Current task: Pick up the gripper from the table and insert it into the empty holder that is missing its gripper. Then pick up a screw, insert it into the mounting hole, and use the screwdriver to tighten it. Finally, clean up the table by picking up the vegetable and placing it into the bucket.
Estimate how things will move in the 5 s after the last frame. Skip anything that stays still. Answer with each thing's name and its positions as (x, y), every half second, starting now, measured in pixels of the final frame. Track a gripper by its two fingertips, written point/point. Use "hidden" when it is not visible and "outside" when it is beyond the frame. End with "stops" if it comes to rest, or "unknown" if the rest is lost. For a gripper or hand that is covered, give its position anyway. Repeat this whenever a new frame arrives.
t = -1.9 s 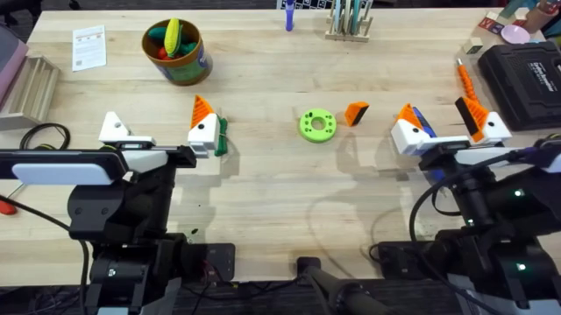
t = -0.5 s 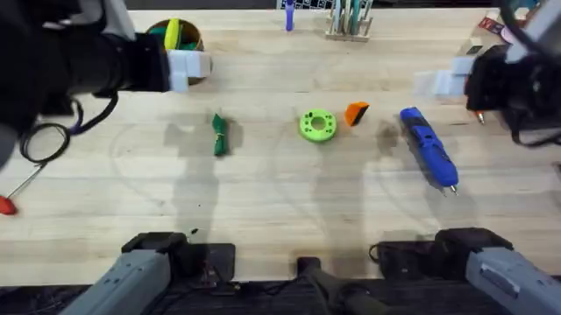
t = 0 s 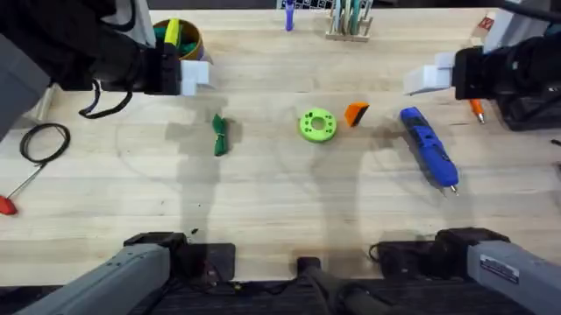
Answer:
robot's left gripper: (154, 80)/(203, 80) (184, 101)/(230, 99) (206, 127)/(245, 122) (209, 136)/(245, 130) (229, 131)/(229, 131) (221, 118)/(221, 118) (205, 90)/(209, 89) (183, 92)/(228, 84) (180, 98)/(226, 90) (177, 47)/(229, 40) (182, 66)/(233, 68)

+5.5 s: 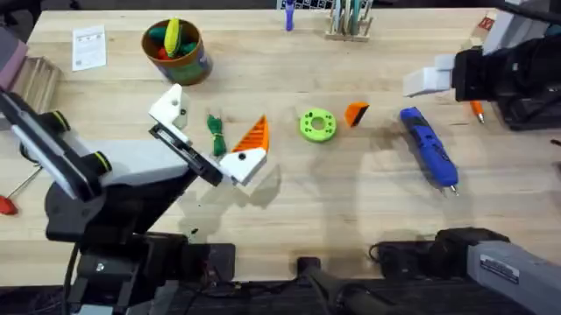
robot's left gripper: (222, 86)/(266, 117) (238, 116)/(274, 149) (247, 122)/(279, 160) (247, 122)/(279, 160) (247, 122)/(279, 160) (247, 122)/(279, 160) (251, 126)/(281, 165) (261, 135)/(286, 179) (263, 137)/(288, 182) stops
robot's right gripper: (411, 88)/(459, 87) (411, 88)/(459, 87) (411, 88)/(459, 87) (411, 88)/(459, 87) (411, 88)/(459, 87) (411, 88)/(459, 87) (411, 88)/(459, 87) (411, 88)/(459, 87) (410, 88)/(458, 87) (387, 82)/(434, 76) (355, 102)/(396, 94)

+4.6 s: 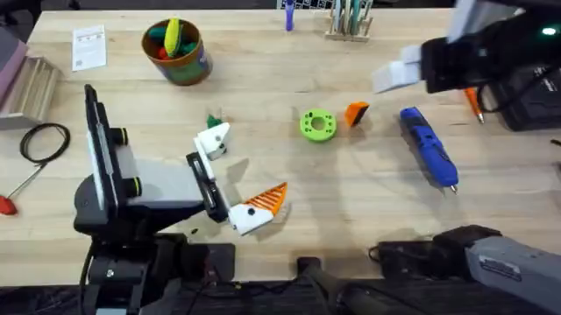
orange gripper finger with black pad: (356, 113) (356, 113) (356, 113) (356, 113) (356, 113) (356, 113) (355, 114) (340, 90) (310, 61) (284, 45) (265, 91)
robot's right gripper: (380, 84)/(426, 77) (351, 105)/(390, 97) (344, 113)/(377, 106) (345, 104)/(377, 97) (346, 106)/(378, 100) (346, 110)/(376, 103) (360, 108)/(361, 108) (361, 109)/(361, 109) (322, 58)/(322, 58) (296, 42)/(296, 42) (279, 88)/(279, 88)

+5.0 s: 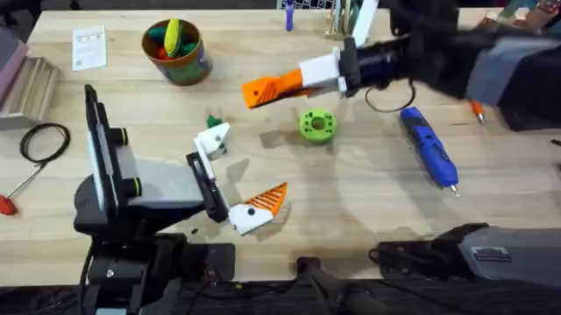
orange gripper finger with black pad: (265, 91) (266, 120) (259, 140) (252, 139) (248, 142) (246, 144) (245, 141) (243, 137) (237, 135) (238, 136) (233, 138)
robot's right gripper: (279, 88)/(279, 88) (283, 116)/(283, 116) (275, 135)/(275, 135) (268, 135)/(268, 135) (265, 137)/(265, 137) (262, 139)/(262, 139) (261, 137)/(261, 137) (256, 131)/(256, 131) (250, 131)/(250, 131) (253, 134)/(253, 134) (245, 136)/(245, 136)

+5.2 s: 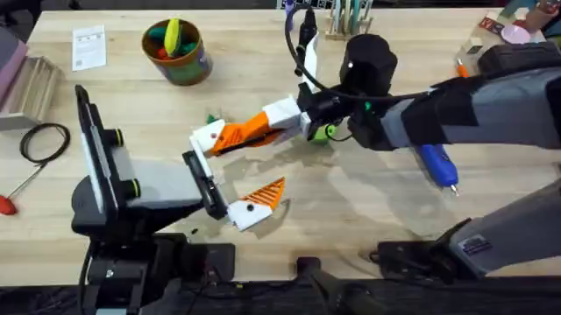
robot's right gripper: (244, 137)/(244, 137) (240, 139)/(240, 139) (241, 136)/(241, 136) (243, 135)/(243, 135) (238, 132)/(238, 132) (235, 133)/(235, 133) (234, 131)/(234, 131) stops

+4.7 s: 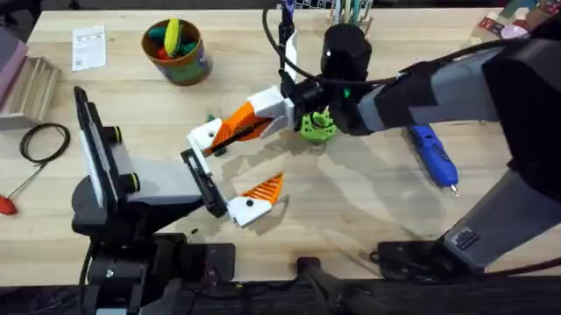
robot's right gripper: (232, 129)/(232, 129) (232, 129)/(232, 129) (232, 129)/(232, 129) (224, 115)/(234, 136) (230, 107)/(238, 126) (283, 87)/(303, 105) (313, 87)/(351, 76) (308, 95)/(343, 83) (304, 109)/(334, 98) (303, 116)/(326, 108) (302, 115)/(320, 109)

